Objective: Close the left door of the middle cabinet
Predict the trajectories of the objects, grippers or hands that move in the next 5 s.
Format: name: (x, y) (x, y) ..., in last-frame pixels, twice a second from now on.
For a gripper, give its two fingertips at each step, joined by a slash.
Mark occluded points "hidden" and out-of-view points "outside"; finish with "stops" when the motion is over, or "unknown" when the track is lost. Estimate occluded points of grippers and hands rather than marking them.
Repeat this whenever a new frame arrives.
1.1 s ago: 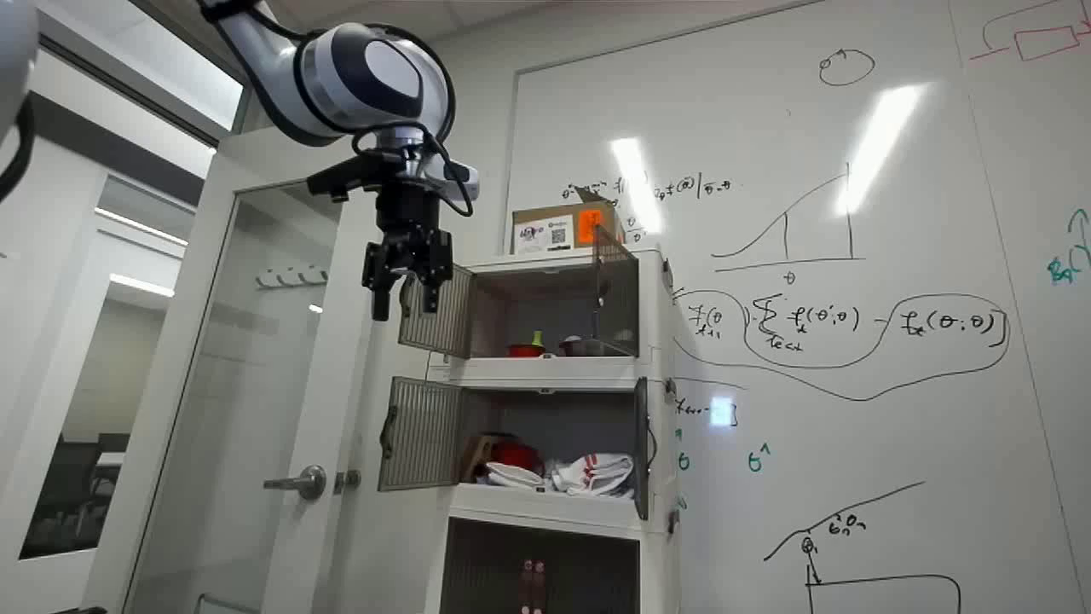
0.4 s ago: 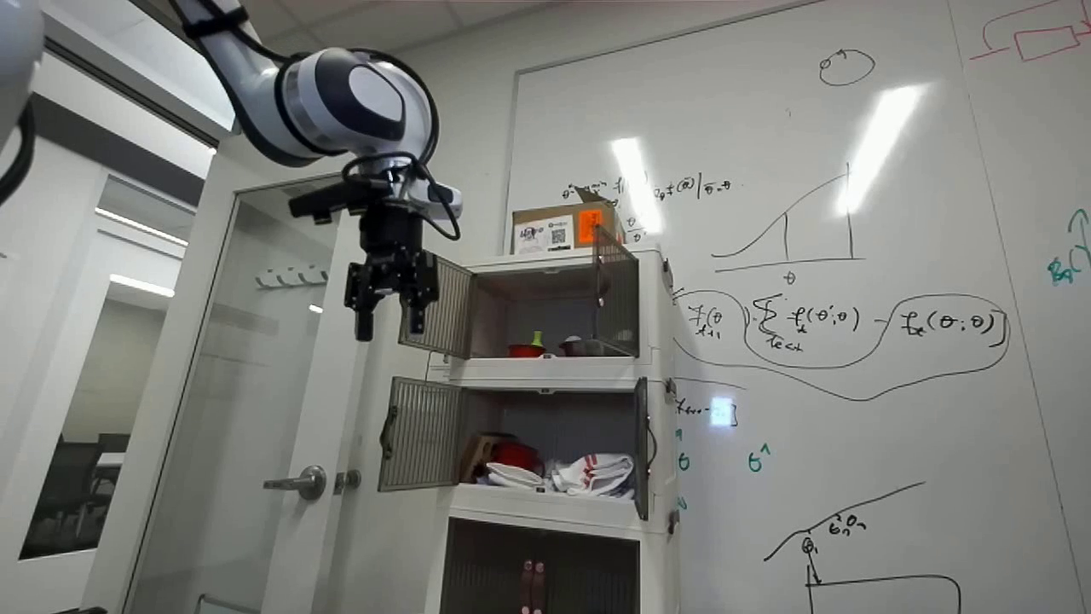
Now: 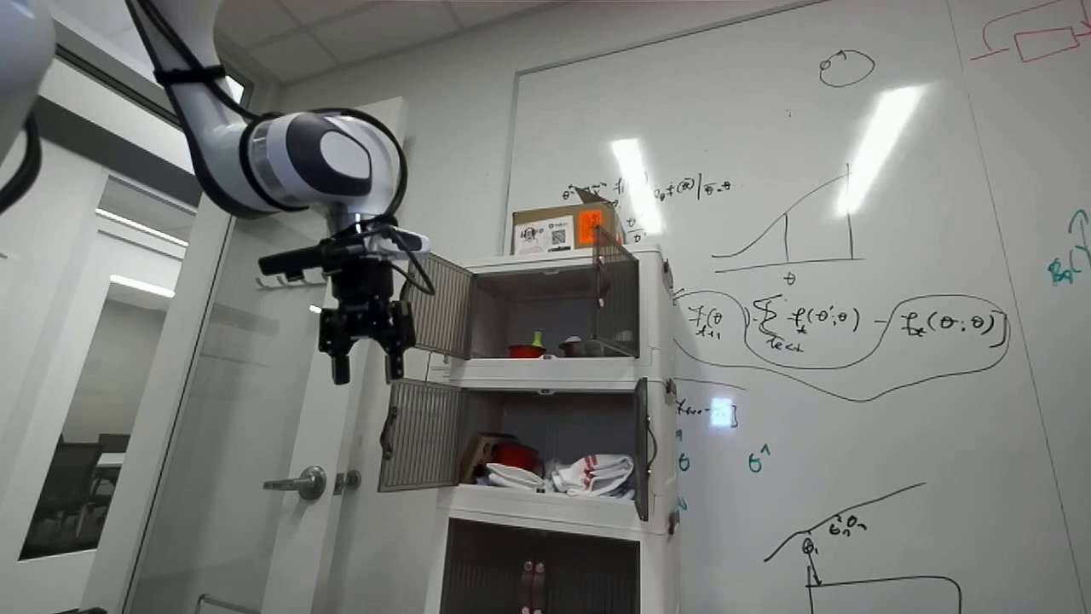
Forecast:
translucent ribbed cabinet door: (419, 437) (419, 437) (419, 437) (419, 437) (419, 437) (419, 437) (419, 437) (419, 437) (436, 440) (499, 447) (499, 450)
gripper: (397, 391)/(349, 389) (379, 427)/(338, 419) (395, 408)/(360, 394) (395, 409)/(361, 394) (384, 416)/(347, 399) (398, 414)/(357, 402) (418, 407)/(376, 402) (407, 412)/(365, 408) (448, 406)/(406, 410) (559, 374)/(521, 390) (556, 368)/(524, 387)

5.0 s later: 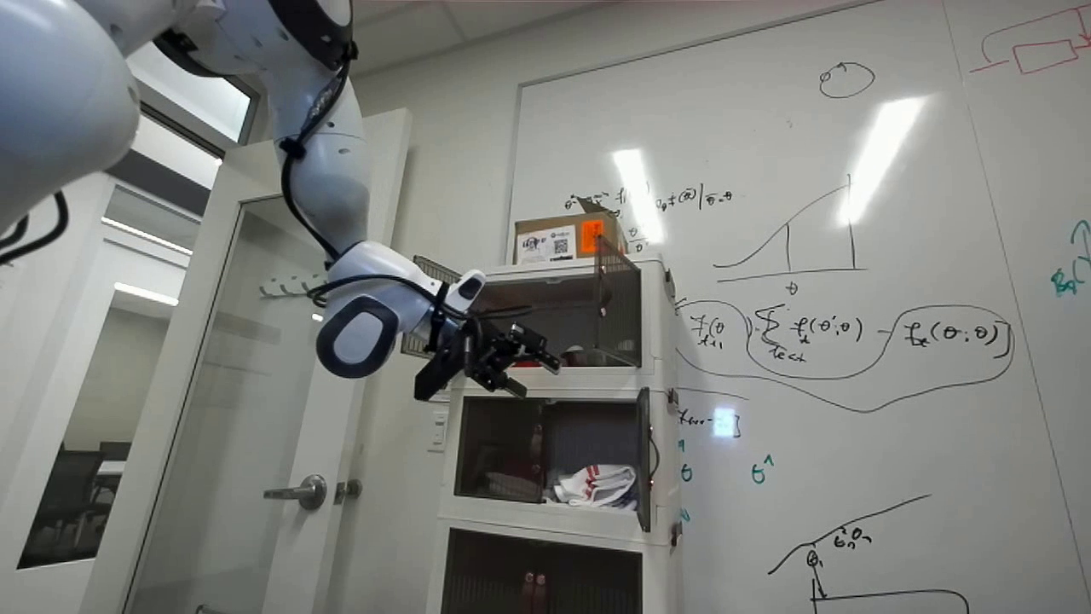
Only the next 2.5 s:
gripper: (556, 368)/(524, 387) (493, 411)/(458, 414) (469, 467)/(423, 463) (420, 494)/(373, 473) (442, 370)/(405, 353) (471, 259)/(432, 257)

